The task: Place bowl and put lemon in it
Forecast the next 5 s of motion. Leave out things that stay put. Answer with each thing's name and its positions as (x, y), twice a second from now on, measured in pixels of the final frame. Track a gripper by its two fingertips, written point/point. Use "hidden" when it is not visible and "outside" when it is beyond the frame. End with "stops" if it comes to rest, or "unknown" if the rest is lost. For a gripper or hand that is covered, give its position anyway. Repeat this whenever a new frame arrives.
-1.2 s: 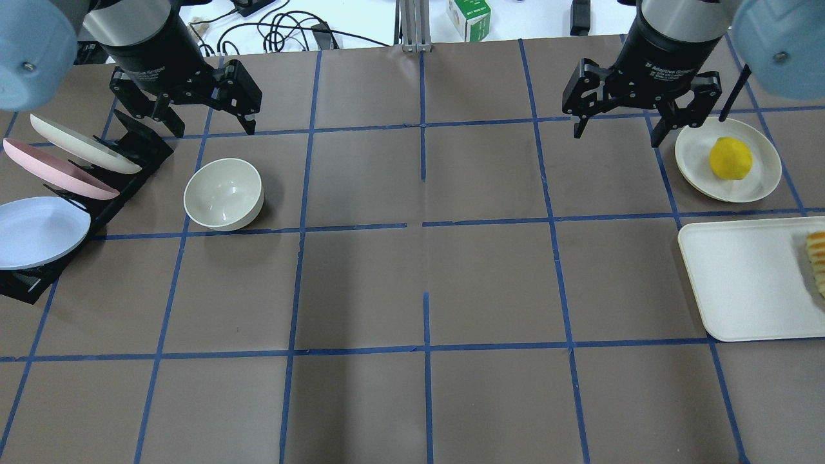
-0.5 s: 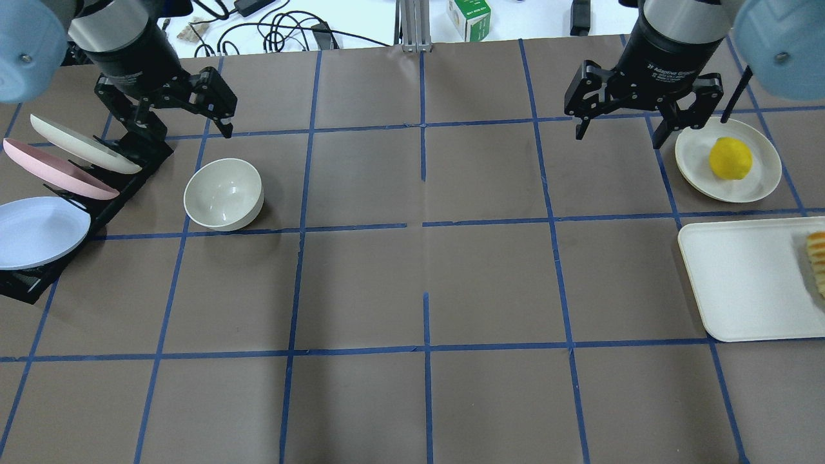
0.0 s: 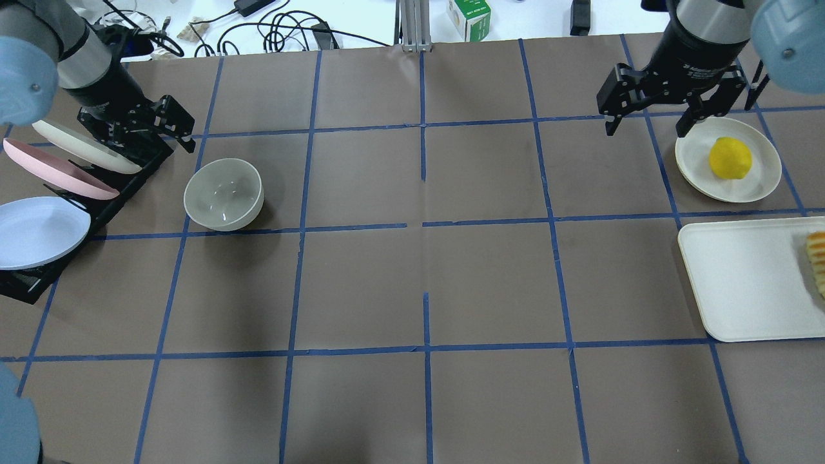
white bowl: (223, 195) (223, 195) (223, 195) (235, 187) (270, 175) (360, 175) (384, 184) (407, 193) (423, 200) stops
yellow lemon: (731, 159) (731, 159) (731, 159) (731, 159) (732, 159) (735, 160) (702, 151) (669, 142) (623, 141) (549, 160) (476, 178)
robot's left gripper: (144, 154)/(192, 150) (168, 192)/(209, 189) (187, 201)/(219, 199) (206, 198)/(206, 198) (241, 181)/(241, 181) (337, 182)/(337, 182) (388, 197)/(388, 197) (383, 199)/(396, 197) (312, 156)/(357, 152) (230, 129)/(287, 129) (189, 137)/(251, 140)
robot's right gripper: (612, 131)/(677, 133) (702, 126)/(757, 123) (716, 138)/(764, 131) (707, 151)/(752, 144) (709, 161)/(751, 155) (721, 164)/(751, 160) (721, 152)/(754, 149) (670, 140)/(706, 140) (592, 139)/(630, 140) (491, 150)/(528, 152) (420, 179)/(454, 179)

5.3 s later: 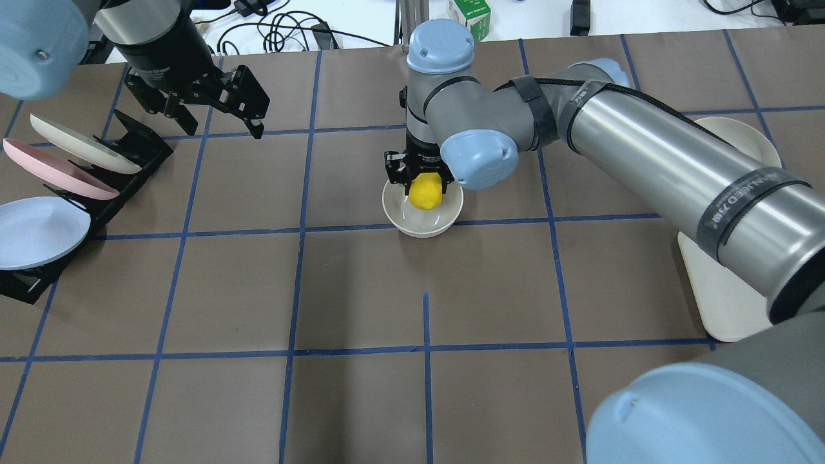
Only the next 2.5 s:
yellow lemon: (425, 191) (424, 198) (423, 204) stops
robot's right gripper: (410, 192)/(443, 191) (409, 201)/(440, 200) (410, 208)/(441, 207) (407, 191)/(454, 190) (489, 135)/(544, 141) (558, 123)/(621, 131)

